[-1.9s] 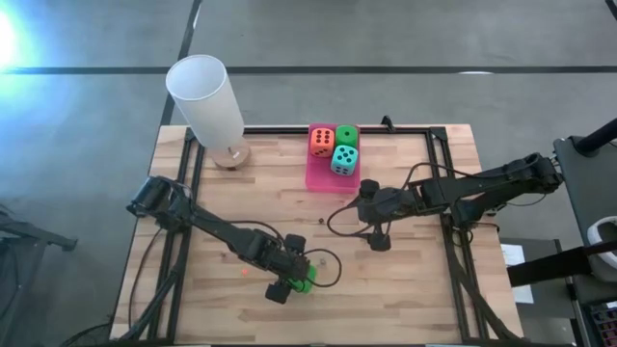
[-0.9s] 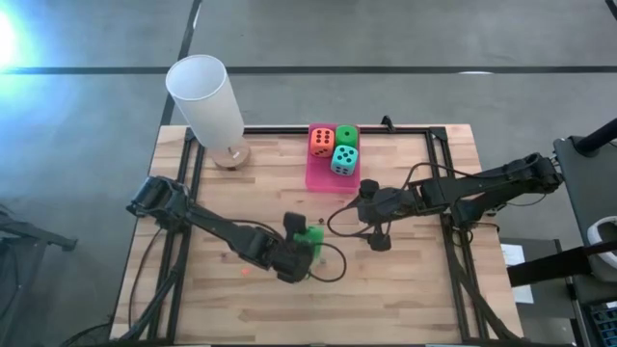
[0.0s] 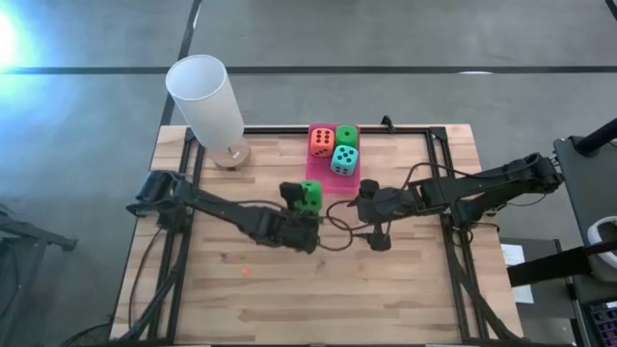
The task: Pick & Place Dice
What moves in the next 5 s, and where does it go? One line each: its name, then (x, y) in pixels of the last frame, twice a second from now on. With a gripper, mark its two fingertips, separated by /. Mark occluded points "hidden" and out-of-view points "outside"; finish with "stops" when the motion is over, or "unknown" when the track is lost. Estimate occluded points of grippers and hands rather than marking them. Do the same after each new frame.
large green die: (308, 197) (306, 174) (315, 165) (320, 158) (320, 157) (320, 157) stops
robot's left gripper: (307, 189)/(309, 207) (303, 166)/(306, 184) (314, 158)/(316, 177) (318, 149)/(319, 168) (318, 146)/(319, 165) (318, 148)/(319, 167) stops
robot's right gripper: (352, 235)/(348, 208) (351, 233)/(348, 206) (354, 218)/(354, 190) (359, 214)/(359, 185) stops

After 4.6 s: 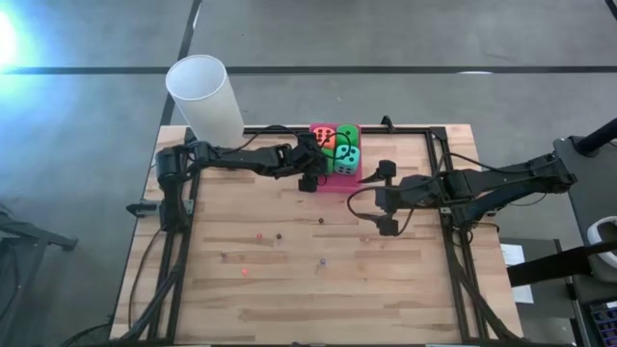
robot's left gripper: (320, 148)/(320, 172) (320, 148)/(320, 172) (320, 146)/(320, 170) (320, 143)/(321, 167) (320, 154)/(318, 179) (320, 185)/(316, 209) (314, 197)/(312, 212) (300, 214)/(298, 225) (295, 224)/(294, 235) stops
robot's right gripper: (358, 213)/(357, 184) (358, 213)/(357, 184) (357, 213)/(357, 184) (358, 213)/(357, 184) (358, 213)/(358, 184) (358, 213)/(358, 184) (358, 214)/(357, 185) (358, 218)/(357, 189) (359, 224)/(356, 195) (360, 225)/(356, 197) (363, 241)/(358, 217)

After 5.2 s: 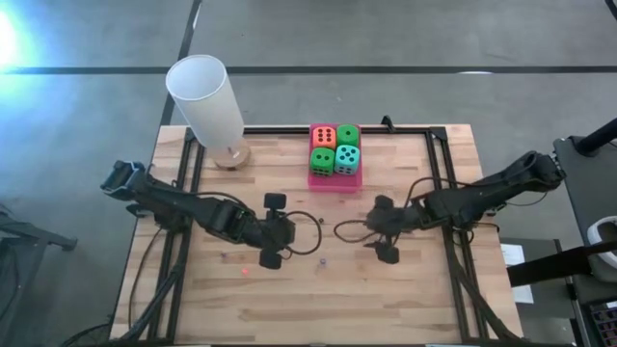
robot's right gripper: (364, 246)/(363, 226) (365, 243)/(371, 229) (363, 245)/(370, 233) (365, 244)/(370, 235) (365, 242)/(368, 237) (365, 239)/(366, 236) (360, 205)/(362, 203) (351, 177)/(353, 175) (348, 173)/(349, 171) stops

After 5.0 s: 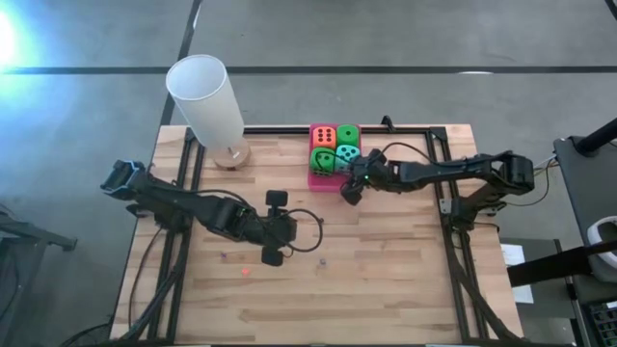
robot's right gripper: (345, 177)/(351, 169) (348, 165)/(355, 158) (347, 166)/(355, 158) (348, 166)/(355, 158) (353, 158)/(361, 151) (365, 154)/(373, 147) (379, 154)/(387, 147) (358, 165)/(363, 158) (349, 163)/(353, 158) stops

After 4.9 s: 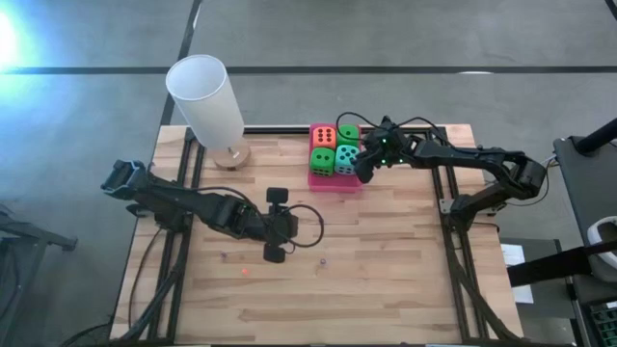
robot's left gripper: (298, 217)/(298, 226) (298, 217)/(297, 226) (284, 219)/(285, 227) (281, 234)/(283, 242) (282, 234)/(284, 242) (280, 233)/(281, 241) (278, 231)/(280, 237) (280, 231)/(282, 238) stops
robot's right gripper: (351, 162)/(355, 158) (349, 169)/(352, 164) (352, 174)/(354, 168) stops

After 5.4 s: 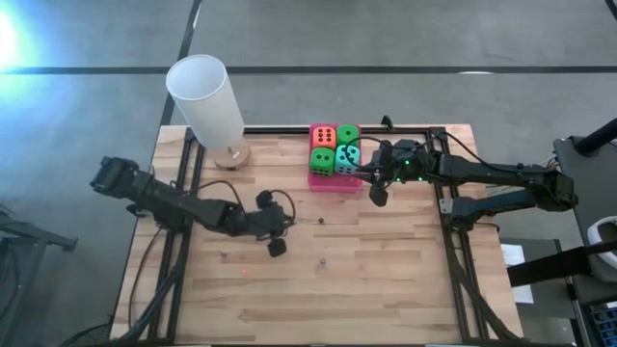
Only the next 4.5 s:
tiny black die: (294, 224) (308, 201) hidden hidden hidden hidden hidden hidden hidden hidden
robot's left gripper: (294, 219)/(295, 222) (311, 186)/(313, 189) (318, 173)/(320, 176) (316, 168)/(321, 178) (318, 164)/(325, 176) (315, 163)/(323, 175) (315, 167)/(320, 178) (317, 163)/(320, 172) stops

